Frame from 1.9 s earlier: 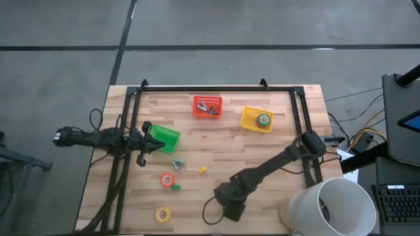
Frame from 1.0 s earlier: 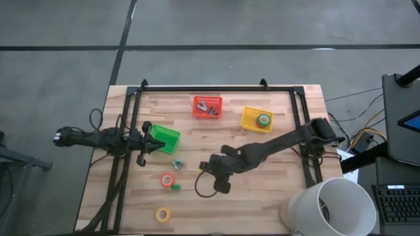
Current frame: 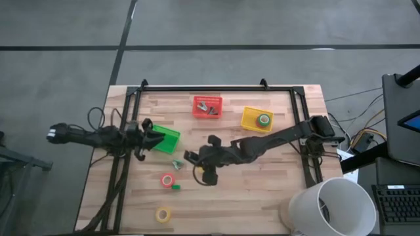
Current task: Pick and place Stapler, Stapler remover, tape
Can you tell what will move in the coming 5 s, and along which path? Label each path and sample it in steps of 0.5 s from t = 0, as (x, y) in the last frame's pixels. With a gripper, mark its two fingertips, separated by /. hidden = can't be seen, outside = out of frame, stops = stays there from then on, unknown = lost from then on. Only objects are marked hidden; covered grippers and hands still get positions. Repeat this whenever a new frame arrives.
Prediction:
black stapler: (191, 157) (188, 150) (189, 151) (188, 151) (188, 151) (184, 150) (162, 128) (162, 134) (165, 133) (168, 132) (171, 132)
green plastic basket: (163, 139) (163, 139) (163, 139) (163, 139) (163, 139) (163, 139) (163, 139) (163, 139) (166, 137) (168, 135) (170, 132)
robot's left gripper: (167, 136)/(166, 140) (176, 138)/(175, 148) (188, 145)/(185, 156) (196, 147)/(194, 157) (194, 149)/(193, 155) (184, 143)/(184, 150) (162, 120)/(166, 125) (164, 126)/(167, 130) (163, 125)/(166, 129) (162, 124)/(165, 128) (162, 132)/(165, 135)

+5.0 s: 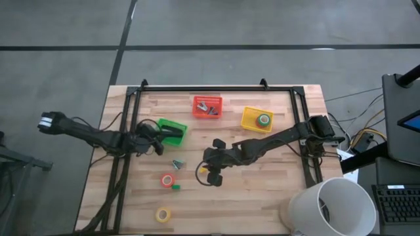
small green stapler: (176, 187) (176, 187) (176, 187) (176, 187) (176, 187) (176, 187) (176, 187) hidden (180, 176) (175, 151) hidden
robot's left gripper: (162, 132)/(165, 135) (170, 133)/(173, 137) (172, 167)/(171, 172) (177, 180)/(176, 186) (179, 182)/(178, 191) (179, 184)/(178, 193) (178, 185)/(178, 190) (180, 183)/(180, 187) (183, 174)/(183, 178) (176, 147)/(178, 151) (170, 129)/(173, 132)
robot's right gripper: (203, 166)/(204, 163) (203, 166)/(204, 163) (205, 167)/(206, 164) (207, 168)/(208, 165) (209, 173)/(210, 171) (210, 173)/(210, 171) (212, 171)/(212, 169) (217, 157)/(218, 155) (220, 155)/(221, 153) (226, 150)/(227, 149) (229, 151)/(229, 149)

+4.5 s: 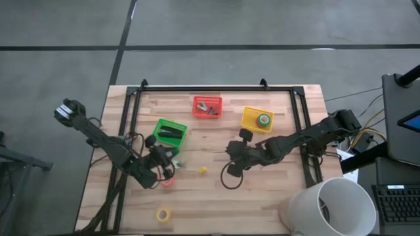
small green stapler: (175, 151) hidden hidden hidden hidden (172, 140) stops
robot's left gripper: (176, 147)/(178, 151) (170, 129)/(173, 132) (170, 129)/(173, 131) (184, 130)/(190, 135) (200, 146)/(204, 153) (211, 163)/(214, 172) (208, 170)/(211, 179) (208, 173)/(210, 182) (208, 177)/(211, 186) stops
robot's right gripper: (226, 150)/(227, 149) (229, 151)/(229, 149) (232, 152)/(232, 151) (227, 155)/(227, 153) (220, 166)/(220, 164) (225, 175)/(224, 173) (225, 177)/(225, 175) stops

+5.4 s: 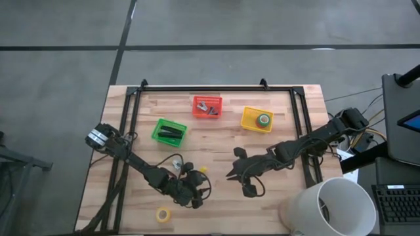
small yellow stapler: (203, 170) (203, 170) (203, 170) (203, 170) (203, 170) (202, 167) (198, 160) (194, 152) hidden hidden hidden
robot's left gripper: (207, 180)/(210, 189) (205, 184)/(207, 193) (201, 166)/(205, 173) (201, 166)/(205, 173) (201, 166)/(204, 172) (202, 164)/(203, 166) (203, 160)/(204, 162) (196, 152)/(198, 155) (174, 134)/(176, 136) (165, 130)/(169, 131) (170, 129)/(175, 132)
robot's right gripper: (227, 179)/(227, 177) (231, 178)/(230, 176) (231, 179)/(231, 177) (231, 179)/(231, 177) (231, 179)/(231, 177) (232, 179)/(231, 177) (230, 179)/(229, 177) (242, 170)/(241, 168) (257, 155)/(257, 153) stops

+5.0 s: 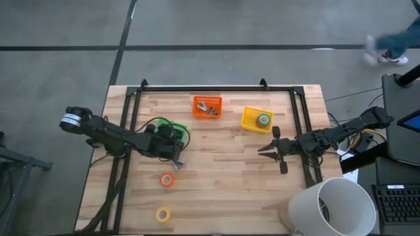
green and silver staple remover: (178, 164) hidden hidden (178, 164) (178, 164) (178, 164) (178, 164) (178, 164) (184, 162) (190, 135) (198, 108)
robot's left gripper: (171, 129)/(176, 132) (177, 131)/(183, 135) (189, 150)/(193, 157) (179, 161)/(181, 169) (173, 165)/(173, 173) (176, 167)/(176, 173) (176, 167)/(176, 171) (175, 167)/(175, 169) (182, 168)/(182, 168) (190, 135)/(190, 135) (198, 105)/(198, 105)

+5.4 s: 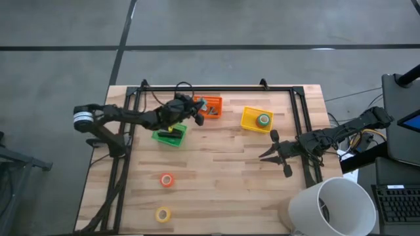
green and silver staple remover: (203, 103) (210, 107) (213, 109) stops
red-orange tape roll: (167, 180) (167, 180) (167, 180) (167, 180) (167, 180) (167, 180) (167, 180) (168, 180) (180, 173) (198, 161) (216, 149)
robot's left gripper: (202, 101)/(203, 101) (210, 106)/(210, 106) (208, 106)/(210, 108) (208, 130)/(209, 134) (185, 173)/(184, 179) (167, 171)/(168, 176) (163, 170)/(166, 178) (166, 173)/(168, 179) (177, 170)/(178, 172) (199, 149)/(200, 151) (214, 142)/(215, 144)
robot's right gripper: (260, 160)/(259, 158) (260, 160)/(259, 158) (260, 160)/(259, 158) (260, 161)/(259, 159) (260, 160)/(259, 158) (260, 160)/(259, 158) (260, 160)/(259, 158) (260, 160)/(259, 158) (260, 160)/(259, 158) (256, 164)/(254, 160) (244, 163)/(242, 155)

